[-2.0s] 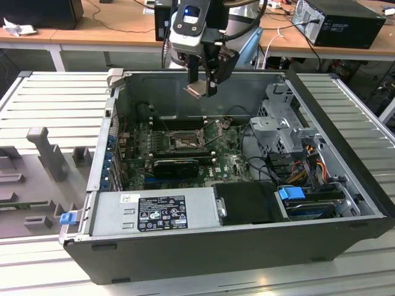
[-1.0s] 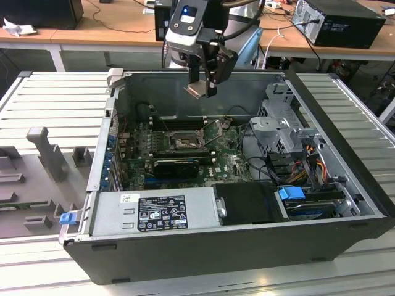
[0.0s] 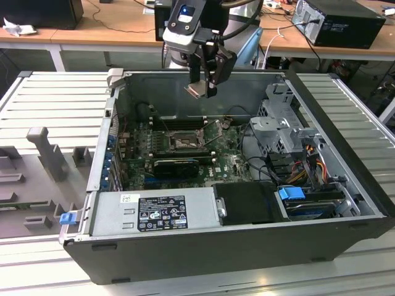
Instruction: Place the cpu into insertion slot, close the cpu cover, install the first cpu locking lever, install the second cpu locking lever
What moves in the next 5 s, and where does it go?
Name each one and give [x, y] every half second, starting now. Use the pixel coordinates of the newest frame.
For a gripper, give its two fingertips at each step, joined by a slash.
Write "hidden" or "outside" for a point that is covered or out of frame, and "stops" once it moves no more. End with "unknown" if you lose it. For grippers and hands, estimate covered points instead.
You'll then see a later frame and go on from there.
gripper: [210, 98]/[196, 86] [209, 98]/[197, 86] [209, 98]/[197, 86] [209, 98]/[197, 86] [209, 98]/[198, 86] [207, 99]/[196, 86] [205, 100]/[196, 87] [205, 100]/[197, 87] [205, 101]/[197, 88] [205, 103]/[197, 90] [205, 105]/[197, 92]

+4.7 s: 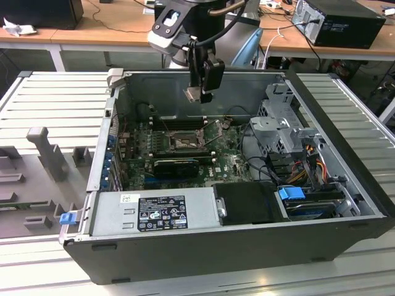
silver CPU chip: [195, 93] [195, 95] [194, 97] [194, 98] [194, 99] [194, 101] [194, 102] [194, 103] [194, 104] stops
gripper: [205, 104]/[197, 90] [205, 105]/[197, 92] [204, 107]/[196, 94] [204, 108]/[196, 95] [204, 109]/[196, 96] [204, 111]/[196, 97] [204, 112]/[196, 98] [204, 112]/[196, 99] [204, 113]/[196, 100] stops

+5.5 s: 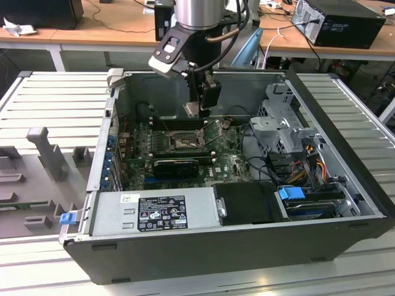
silver CPU chip: [193, 109] [193, 110] [192, 112] [191, 114] [191, 117] [190, 120] [189, 122] [188, 125] [187, 127] [186, 129] [186, 131]
gripper: [203, 118]/[195, 105] [203, 120]/[195, 106] [202, 121]/[195, 108] [201, 124]/[196, 110] [201, 126]/[196, 112] [199, 129]/[195, 115] [196, 132]/[193, 119] [195, 136]/[193, 122] [194, 138]/[192, 124] [192, 140]/[191, 126] [191, 142]/[190, 128]

